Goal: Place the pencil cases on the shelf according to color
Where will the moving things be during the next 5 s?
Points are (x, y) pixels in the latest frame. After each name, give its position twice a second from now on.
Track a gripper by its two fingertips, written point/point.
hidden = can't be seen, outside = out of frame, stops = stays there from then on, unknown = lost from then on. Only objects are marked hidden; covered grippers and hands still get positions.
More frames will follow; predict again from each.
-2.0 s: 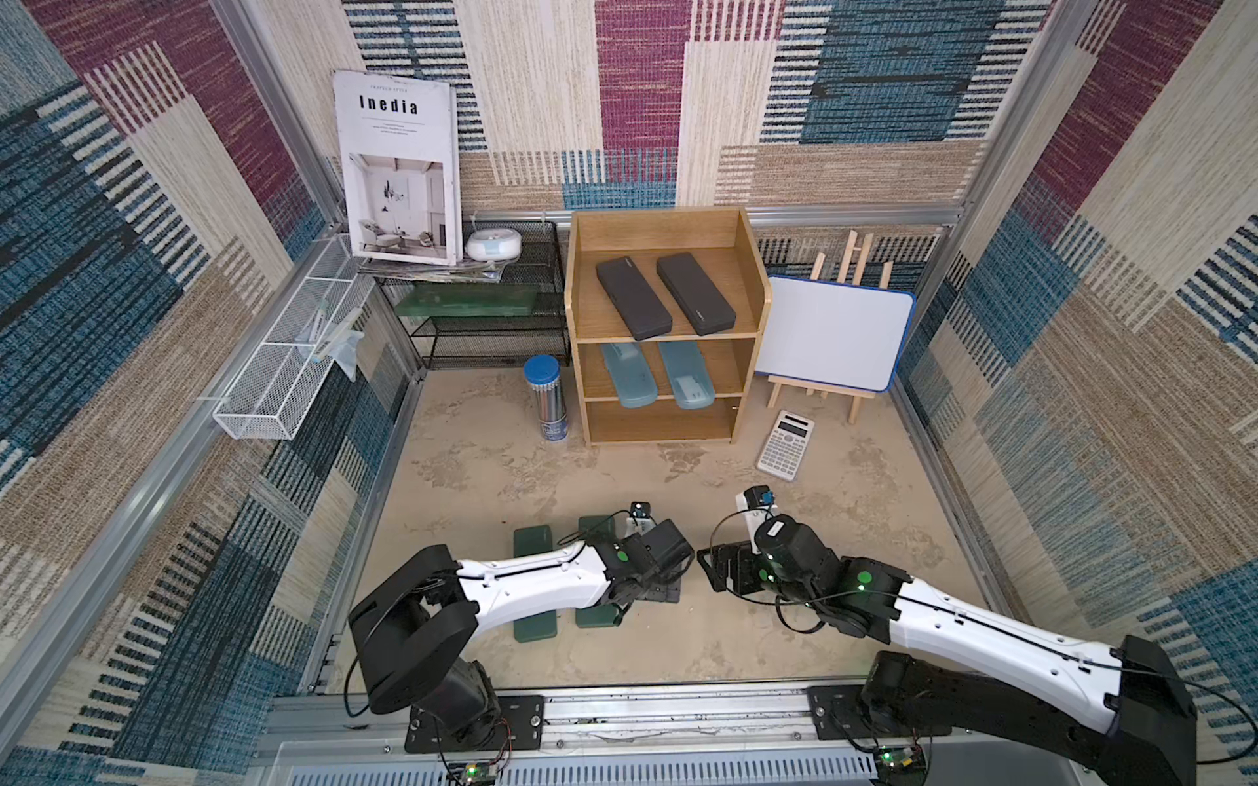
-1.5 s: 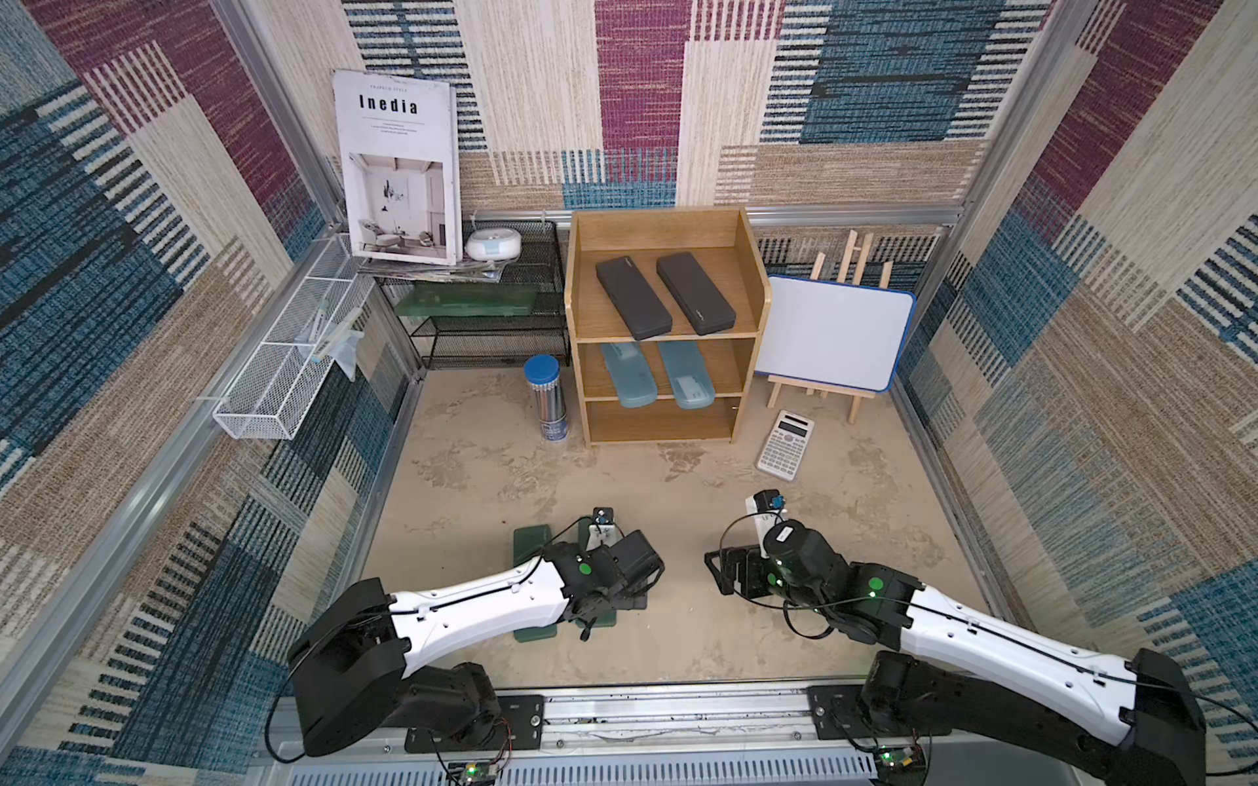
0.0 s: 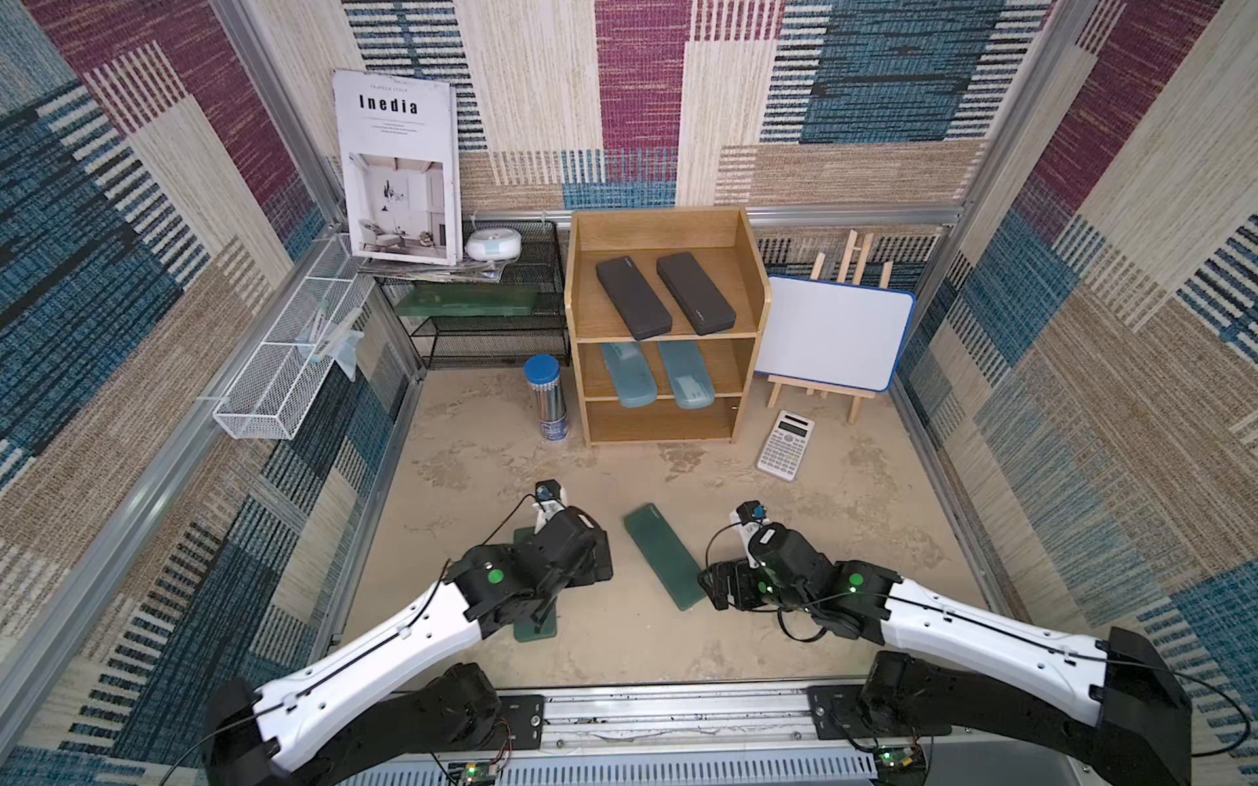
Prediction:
dark green pencil case: (666, 556) (666, 556) (668, 556) (673, 556) (679, 556) (685, 547) (689, 501) (693, 456) (696, 428) (696, 436) (694, 421)
robot's left gripper: (548, 553)/(605, 545) (506, 507)/(569, 508) (486, 517)/(548, 524) (482, 518)/(541, 518) (484, 520)/(542, 519) (484, 519)/(542, 518) (486, 520)/(543, 518) (492, 521)/(548, 519) stops
robot's right gripper: (699, 578)/(743, 568) (679, 585)/(724, 568) (667, 601)/(711, 580) (670, 595)/(714, 576) (668, 593)/(706, 574) (686, 579)/(721, 568) (690, 489)/(725, 488) (684, 459)/(716, 459) (685, 457)/(728, 457) (708, 483)/(730, 483) (692, 460)/(709, 460)

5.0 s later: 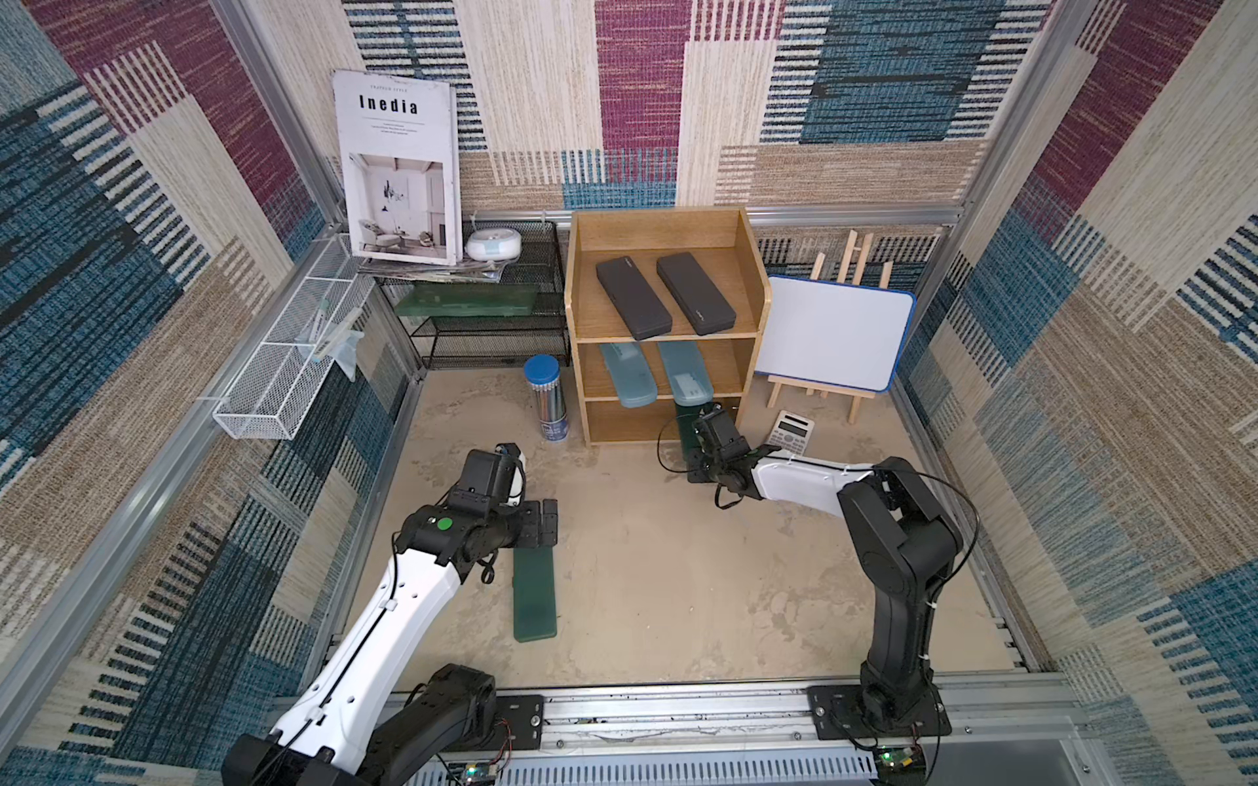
dark green pencil case: (533, 584) (533, 584) (533, 584) (559, 571) (566, 568) (566, 568) (572, 566) (579, 565) (619, 536) (639, 456) (634, 429)
robot's left gripper: (501, 520)/(555, 519) (508, 567)/(559, 546) (499, 624)/(550, 596) (558, 600)/(610, 585) (524, 555)/(581, 538) (450, 555)/(513, 539) (448, 545)/(507, 525) (455, 541)/(510, 517) (459, 538)/(513, 514) (466, 538)/(519, 516) (474, 536)/(526, 515)
robot's right gripper: (692, 460)/(709, 460) (699, 474)/(730, 473) (682, 540)/(723, 532) (694, 552)/(737, 544) (663, 554)/(705, 536) (577, 599)/(618, 566) (568, 607)/(608, 572) (576, 599)/(608, 573) (618, 579)/(651, 562) (639, 486)/(673, 484) (622, 461)/(655, 463)

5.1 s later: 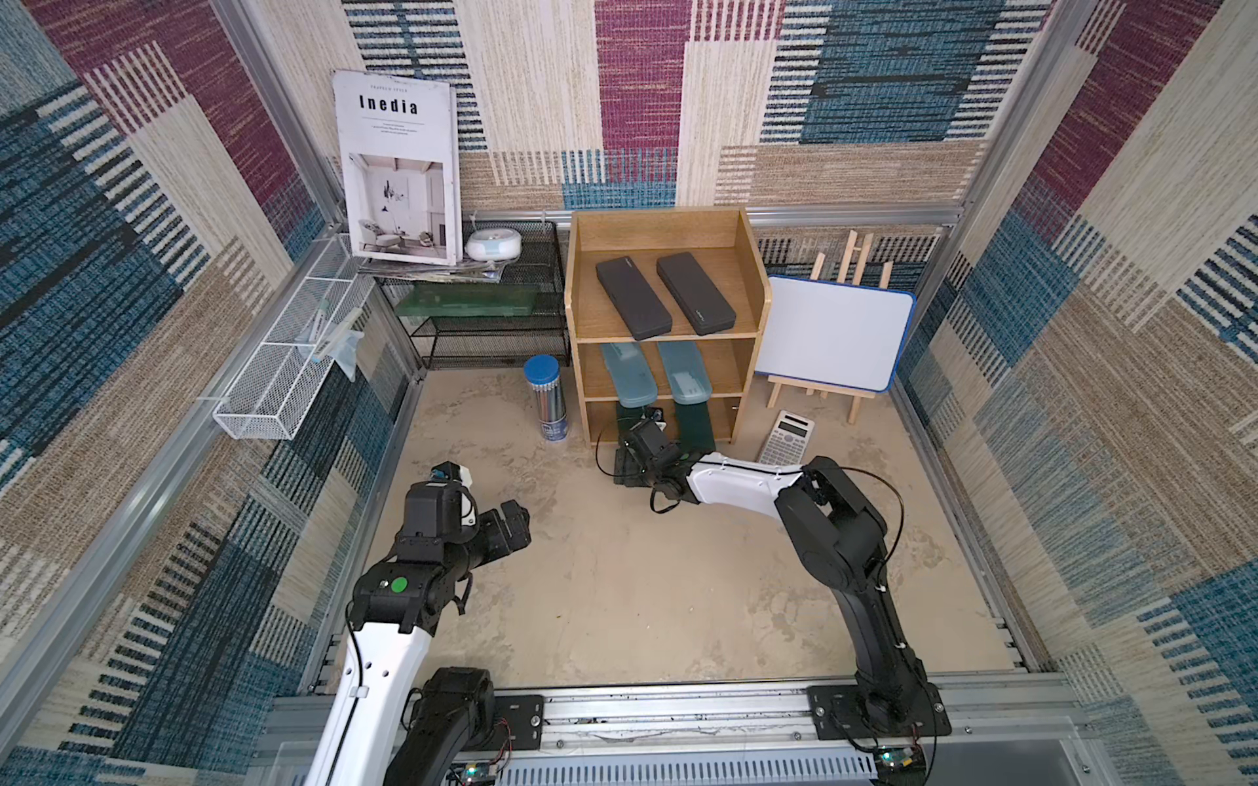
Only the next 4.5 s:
robot's left gripper: (476, 535)/(527, 514) (476, 534)/(527, 514) (478, 534)/(530, 515) (479, 534)/(530, 515) (479, 534)/(530, 515) (462, 536)/(513, 513) (445, 531)/(497, 510) (454, 505)/(506, 491) (473, 490)/(523, 486) (474, 476)/(523, 472)
robot's right gripper: (618, 463)/(657, 466) (631, 469)/(671, 471) (641, 495)/(658, 495) (632, 468)/(650, 467) (635, 461)/(655, 460) (689, 467)/(739, 466) (807, 460)/(861, 471) (833, 471)/(887, 483) (833, 452)/(885, 462) (831, 460)/(883, 469)

